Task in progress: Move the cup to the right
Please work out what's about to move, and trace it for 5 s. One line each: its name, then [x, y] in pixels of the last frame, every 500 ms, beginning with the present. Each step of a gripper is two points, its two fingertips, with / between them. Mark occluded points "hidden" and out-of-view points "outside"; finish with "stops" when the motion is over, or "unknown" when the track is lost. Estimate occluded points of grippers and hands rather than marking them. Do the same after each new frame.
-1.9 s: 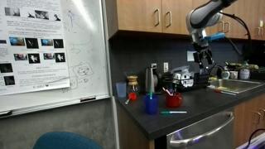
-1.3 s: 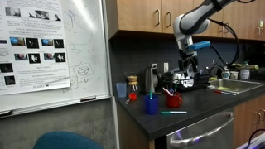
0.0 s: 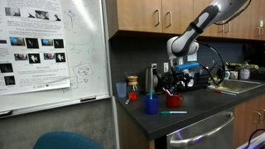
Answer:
red mug with pens: [174, 100] [175, 100] [177, 101] [179, 100] [178, 97] [178, 90] [178, 89] [181, 88] [184, 86] [190, 83] [194, 82]
gripper: [186, 90]/[175, 92] [188, 94]/[177, 97] [187, 98]/[181, 100] [183, 99]/[182, 99] [182, 94]/[181, 95] [182, 87]/[182, 87] [182, 87]/[182, 87] [184, 87]/[183, 87] [190, 85]/[189, 85] [195, 82]/[194, 82] [199, 80]/[198, 80]

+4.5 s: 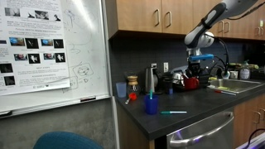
red mug with pens: [191, 83] [194, 82] [197, 83] [201, 85] [204, 87] [208, 88] [211, 90] stops
gripper: [196, 82]/[195, 82] [199, 80]/[198, 80] [200, 81]/[199, 81] [208, 83]/[207, 83] [209, 87]/[208, 87] [214, 89]/[213, 89] [218, 89]/[217, 89] [222, 88]/[213, 89] [219, 78]/[207, 78] [219, 70]/[208, 72] [218, 69]/[209, 70]

